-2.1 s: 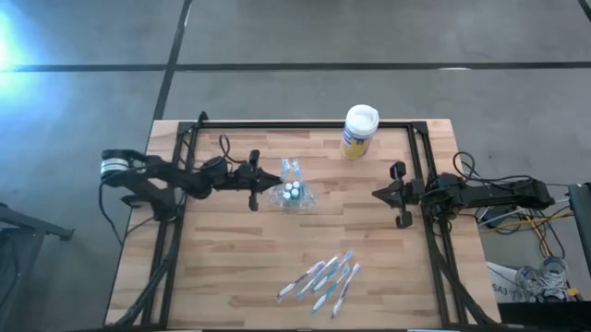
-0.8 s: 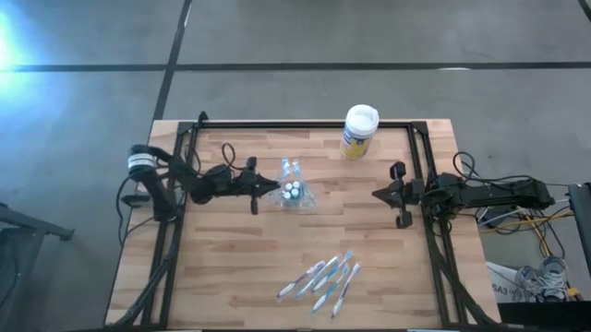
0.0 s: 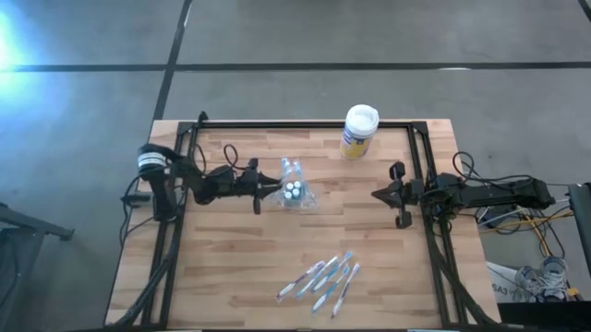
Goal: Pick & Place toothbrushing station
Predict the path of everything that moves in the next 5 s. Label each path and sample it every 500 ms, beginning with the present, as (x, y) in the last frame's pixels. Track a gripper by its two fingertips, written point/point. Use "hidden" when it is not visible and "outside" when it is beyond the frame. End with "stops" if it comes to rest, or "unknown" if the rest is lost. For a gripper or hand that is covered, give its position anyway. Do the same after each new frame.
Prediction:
robot's left gripper: (282, 181)/(283, 185) (282, 176)/(283, 185) (283, 174)/(284, 184) (287, 170)/(290, 180) (286, 171)/(287, 174) (284, 172)/(284, 172) (281, 170)/(285, 176) (265, 167)/(268, 176) (252, 168)/(252, 168) (256, 169)/(256, 169) (258, 173)/(258, 173)
robot's right gripper: (372, 194)/(372, 194) (372, 194)/(372, 194) (372, 194)/(372, 194) (372, 194)/(372, 194) (372, 194)/(372, 194) (371, 194)/(371, 194) (371, 194)/(371, 194) (369, 196)/(369, 196) (360, 190)/(360, 190) (333, 208)/(333, 208) (306, 224)/(306, 224)

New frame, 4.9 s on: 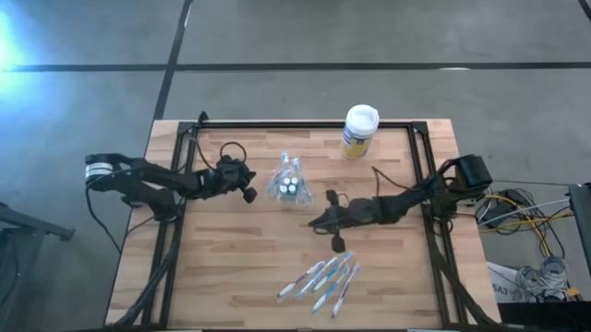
robot's left gripper: (258, 172)/(258, 173) (261, 173)/(261, 173) (263, 179)/(263, 179) (265, 183)/(265, 184) (266, 186)/(266, 186) (266, 185)/(266, 185) (258, 180)/(259, 181) (246, 180)/(246, 180) (237, 184)/(237, 185) stops
robot's right gripper: (309, 224)/(309, 224) (305, 215)/(305, 215) (308, 206)/(308, 205) (311, 201)/(311, 201) (313, 195)/(313, 195) (312, 195)/(313, 195) (314, 208)/(314, 208) (342, 213)/(341, 213) (347, 211)/(347, 211) (351, 209)/(351, 209) (360, 206)/(360, 206)

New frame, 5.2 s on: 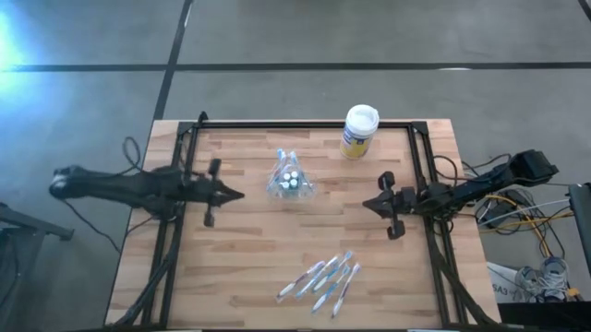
purple and white toothbrush: (301, 280) (301, 280) (301, 280) (301, 280) (301, 280) (300, 279) hidden (278, 258) (245, 224) (229, 212) (230, 213)
blue and white toothbrush: (317, 278) (317, 278) (317, 278) (317, 278) (317, 278) (318, 281) (322, 290) stops
robot's left gripper: (247, 197)/(247, 197) (276, 248)/(275, 249) (295, 266)/(295, 271) (301, 274)/(303, 287) (302, 271)/(305, 284) (300, 272)/(302, 280) (296, 270)/(296, 270) (289, 256)/(289, 256) (255, 222)/(255, 222) (241, 212)/(241, 212) (243, 213)/(243, 213)
robot's right gripper: (363, 204)/(363, 203) (361, 206)/(361, 206) (359, 207)/(359, 207) (359, 208)/(359, 208) (357, 210)/(357, 209) (358, 211)/(358, 211) (358, 212)/(358, 212) (359, 210)/(359, 210) (360, 209)/(360, 209) (360, 209)/(360, 209) (351, 202)/(351, 201)

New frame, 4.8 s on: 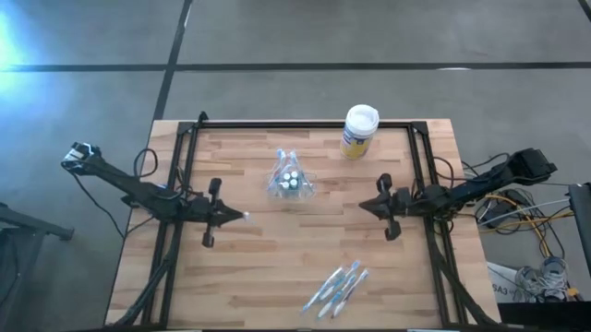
purple and white toothbrush: (228, 212) (232, 214) (263, 218) (301, 218) (333, 217) (337, 218) (347, 218) (357, 228) stops
robot's left gripper: (241, 213)/(241, 213) (246, 214)/(246, 214) (270, 219)/(270, 219) (312, 214)/(312, 214) (339, 214)/(339, 214) (350, 212)/(350, 212) (350, 211)/(350, 211) (350, 209)/(350, 210) (339, 221)/(339, 221) (343, 233)/(342, 244) (345, 226)/(344, 241)
robot's right gripper: (360, 206)/(360, 205) (347, 206)/(347, 205) (350, 210)/(349, 203) (352, 214)/(350, 201) (353, 218)/(350, 204) (355, 220)/(351, 207) (355, 220)/(351, 208) (353, 215)/(352, 213) (353, 215)/(353, 215) (363, 211)/(362, 208) (371, 210)/(370, 206)

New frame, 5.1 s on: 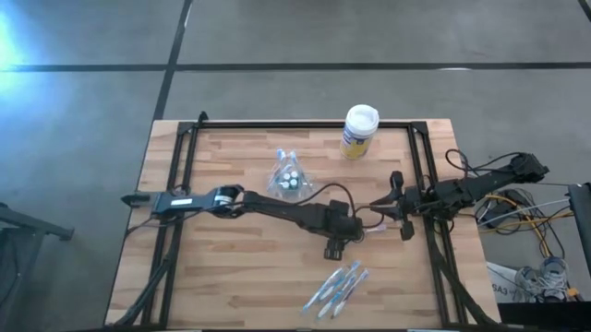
purple and white toothbrush: (360, 231) (360, 243) (346, 240) (339, 228) (329, 206) (346, 213) (354, 214) (356, 212) (361, 212) (380, 204) (397, 197)
robot's left gripper: (344, 226)/(343, 240) (342, 234)/(342, 235) (330, 230)/(329, 231) (322, 220)/(322, 221) (320, 205)/(320, 206) (337, 207)/(337, 208) (343, 209)/(343, 210) (343, 210)/(343, 211) (324, 205)/(324, 216) (286, 207)/(286, 208) (250, 195)/(250, 196)
robot's right gripper: (371, 210)/(371, 206) (371, 210)/(371, 206) (371, 210)/(370, 207) (372, 209)/(371, 206) (362, 218)/(360, 205) (354, 222)/(352, 205) (354, 220)/(352, 207) (353, 216)/(353, 216) (357, 217)/(357, 216) (377, 209)/(377, 209) (397, 200)/(397, 200)

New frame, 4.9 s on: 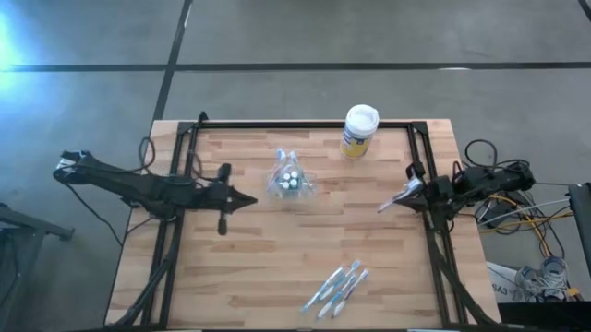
purple and white toothbrush: (398, 197) (394, 196) (387, 200) (382, 202) (377, 199) (366, 192) (355, 184) (337, 176) (310, 166) (305, 168) (301, 172)
robot's left gripper: (255, 197)/(255, 197) (240, 194)/(240, 194) stops
robot's right gripper: (394, 201)/(394, 201) (391, 198)/(391, 198) (381, 205)/(381, 205) (378, 206)/(378, 206) (377, 205)/(377, 205) (378, 203)/(378, 202) (367, 192)/(367, 192) (329, 179)/(329, 179) (308, 169)/(308, 168) (305, 172)/(305, 171) (303, 174)/(303, 174)

